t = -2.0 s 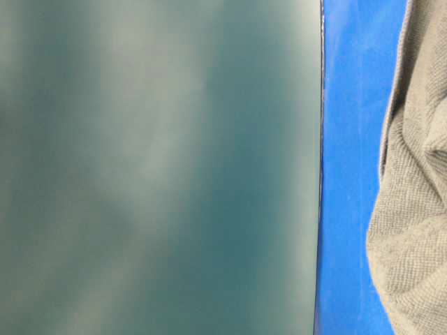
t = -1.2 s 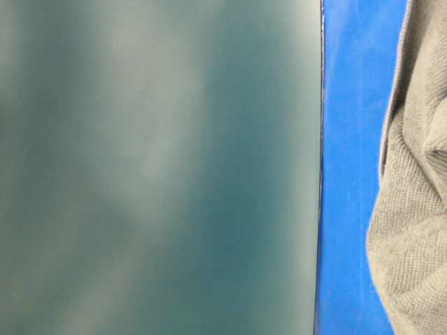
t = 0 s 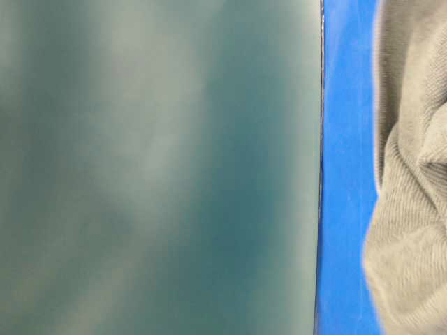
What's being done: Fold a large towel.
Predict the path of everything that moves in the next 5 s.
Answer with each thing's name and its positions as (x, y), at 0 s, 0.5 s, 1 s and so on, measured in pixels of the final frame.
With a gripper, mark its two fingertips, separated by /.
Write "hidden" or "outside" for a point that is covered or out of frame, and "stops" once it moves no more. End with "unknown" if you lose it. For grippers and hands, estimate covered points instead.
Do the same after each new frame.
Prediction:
large grey-beige towel: (410, 178) (281, 174) (224, 174) (167, 174) (164, 173) (201, 169) (261, 167) (292, 165) (335, 165) (390, 167) (402, 167)
left gripper: outside outside outside outside outside outside (133, 325)/(135, 329) (151, 305)/(154, 310) outside outside outside

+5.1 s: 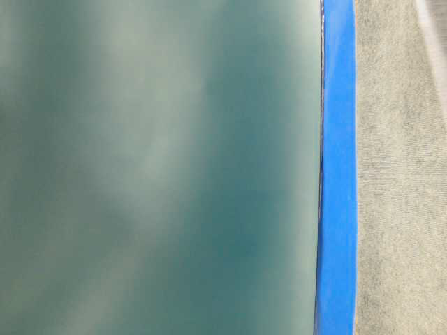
large grey-beige towel: (402, 167) (402, 167) (402, 167) (400, 167) (379, 167) (317, 170) (259, 188) (230, 166) (254, 57) (222, 21) (380, 102)
left gripper: outside (327, 327)/(306, 325) (348, 327)/(328, 325) (374, 330)/(357, 327) (345, 334)/(338, 334) outside (84, 327)/(78, 320) (32, 203)/(28, 189) (15, 14)/(14, 0) outside (446, 205)/(434, 194)
right gripper: outside outside outside outside outside outside (124, 22)/(129, 17) (110, 99)/(115, 94) (124, 89)/(129, 85) (156, 45)/(159, 40) (253, 145)/(257, 139)

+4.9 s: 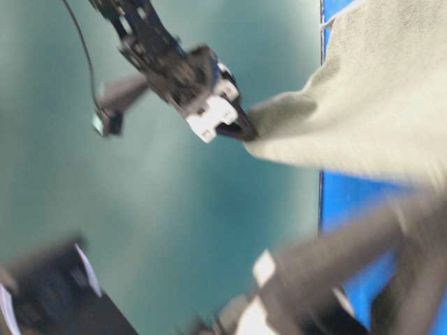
large grey-beige towel: (381, 98) (374, 122) (388, 136) (389, 131) (390, 127) (390, 126) (386, 127) (369, 134) (352, 141) (349, 148) (403, 145)
left gripper: (446, 202)/(437, 192) (446, 216)/(418, 207) (288, 288)/(275, 272) (293, 252)/(284, 241) (298, 216)/(293, 210) (320, 202)/(316, 197) (335, 202)/(332, 196) (304, 229)/(301, 222) (274, 257)/(270, 249) (268, 289)/(265, 279) (446, 295)/(435, 289)
right gripper: (252, 140)/(256, 135) (258, 169)/(262, 163) (244, 168)/(248, 163) (268, 111)/(273, 107) (293, 55)/(297, 50) (317, 48)/(321, 43) (330, 53)/(333, 46) (297, 48)/(300, 41) (263, 44)/(267, 37) (257, 34)/(260, 27) (372, 6)/(378, 2)

